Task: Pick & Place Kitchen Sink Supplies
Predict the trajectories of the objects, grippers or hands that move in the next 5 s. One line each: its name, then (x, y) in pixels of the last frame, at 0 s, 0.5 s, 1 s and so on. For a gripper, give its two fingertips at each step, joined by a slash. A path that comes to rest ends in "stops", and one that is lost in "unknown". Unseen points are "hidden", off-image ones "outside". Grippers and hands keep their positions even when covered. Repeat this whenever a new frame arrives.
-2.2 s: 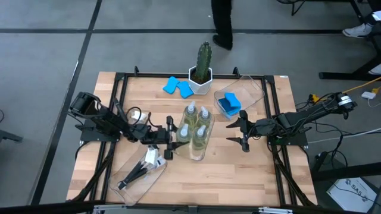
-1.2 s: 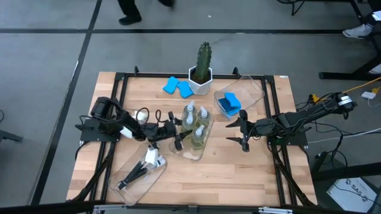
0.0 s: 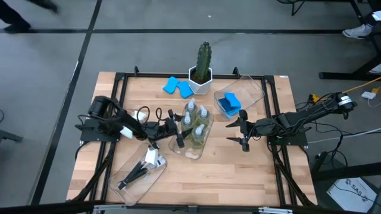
robot's left gripper: (192, 117)/(196, 128) (186, 114)/(190, 125) (187, 117)/(190, 128) (189, 118)/(192, 128) (189, 115)/(193, 127) (189, 114)/(193, 128) (184, 112)/(188, 127) (169, 92)/(178, 105) (165, 84)/(174, 91) (171, 83)/(180, 90) (165, 82)/(175, 87)

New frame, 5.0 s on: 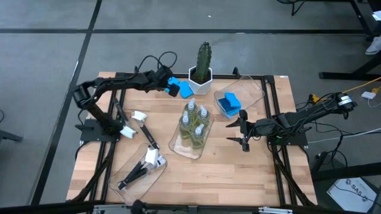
blue sponge: (171, 85) (171, 85) (172, 85) (172, 84) (173, 82) (172, 77) (171, 73) (178, 80) (197, 104) (212, 131) (221, 134)
robot's left gripper: (165, 82)/(175, 87) (164, 83)/(173, 87) (168, 86)/(177, 92) (166, 88)/(173, 93) (169, 91)/(171, 92) (172, 85)/(172, 86) (168, 81)/(168, 81) (174, 85)/(174, 85) (191, 117)/(191, 117) (205, 139)/(205, 139) (214, 139)/(214, 139)

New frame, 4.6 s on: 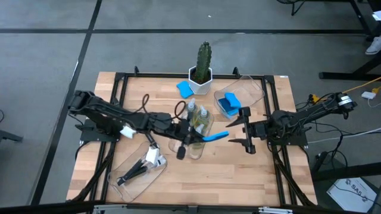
blue sponge: (215, 136) (222, 134) (223, 136) (222, 135) (221, 132) (222, 118) (231, 105) (237, 94) (234, 97) (230, 99) (230, 100)
robot's left gripper: (207, 140)/(207, 140) (214, 138)/(214, 138) (214, 138)/(214, 139) (214, 137)/(214, 138) (213, 135)/(212, 141) (203, 120)/(202, 128) (186, 101)/(189, 107) (172, 95)/(177, 100) (171, 97)/(176, 102) (166, 97)/(171, 100) (158, 94)/(162, 97)
robot's right gripper: (228, 140)/(226, 126) (229, 140)/(227, 127) (227, 136)/(227, 131) (227, 134)/(227, 134) (225, 131)/(225, 130) (226, 116)/(226, 116) (233, 97)/(234, 96) (240, 89)/(241, 89) (237, 90)/(241, 87) (228, 96)/(237, 87) (225, 98)/(234, 89)

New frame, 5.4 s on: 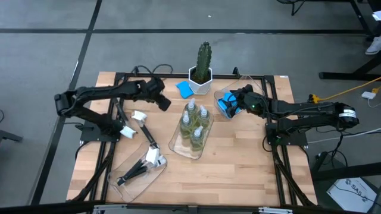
blue sponge: (185, 89) (185, 89) (185, 89) (185, 89) (185, 89) (182, 87) (177, 83) (172, 78) (179, 87) (194, 104) (205, 111)
robot's left gripper: (162, 97)/(164, 99) (175, 85)/(175, 86) (178, 83)/(180, 84) (179, 81)/(184, 85) (177, 84)/(183, 88) (178, 87)/(178, 87) (174, 83)/(174, 83) (164, 72)/(165, 72) (171, 79)/(171, 79) (189, 99)/(189, 99) (201, 105)/(201, 105)
robot's right gripper: (222, 99)/(230, 90) (222, 99)/(230, 90) (220, 101)/(228, 92) (217, 104)/(223, 94) (217, 104)/(223, 94) (217, 104)/(223, 94) (217, 104)/(223, 94) (216, 103)/(223, 94) (217, 102)/(223, 92) (218, 124)/(218, 109) (215, 124)/(216, 109)

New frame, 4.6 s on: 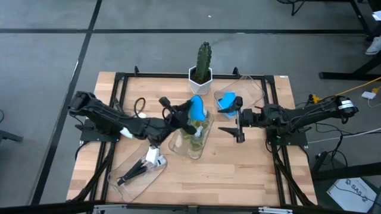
blue sponge: (197, 108) (207, 112) (208, 111) (207, 109) (208, 107) (223, 96) (240, 86) (244, 84) (233, 93) (228, 97) (227, 99)
robot's left gripper: (191, 100)/(192, 100) (201, 104)/(201, 104) (202, 103)/(202, 103) (201, 103)/(202, 103) (190, 98)/(195, 102) (183, 94)/(188, 98) (173, 88)/(173, 89) (181, 100)/(181, 100) (182, 103)/(182, 103) stops
robot's right gripper: (219, 126)/(218, 111) (214, 124)/(215, 109) (211, 124)/(211, 109) (209, 118)/(210, 113) (213, 113)/(213, 112) (227, 102)/(227, 102) (242, 93)/(242, 92) (247, 90)/(248, 89) (235, 97)/(235, 96) (232, 100)/(234, 98) (229, 101)/(235, 95)

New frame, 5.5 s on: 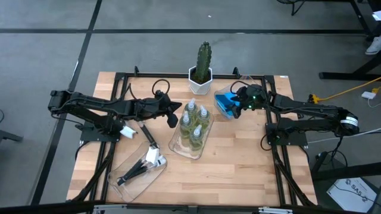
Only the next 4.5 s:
green soap pump bottle: (185, 125) (185, 128) (181, 133) (178, 138) (176, 144) stops
robot's left gripper: (182, 104)/(182, 104) (183, 119)/(183, 119) (170, 128)/(170, 128) (159, 120)/(159, 120) (137, 125)/(137, 125) (129, 121)/(130, 122) (134, 120)/(137, 121) (139, 118)/(140, 119) (142, 115)/(142, 115) (151, 115)/(151, 115)
robot's right gripper: (225, 105)/(231, 98) (222, 109)/(225, 101) (222, 109)/(225, 101) (222, 109)/(225, 101) (222, 109)/(225, 101) (222, 109)/(225, 101) (223, 113)/(224, 103) (231, 118)/(230, 108) (239, 120)/(238, 109) (237, 117)/(239, 107)

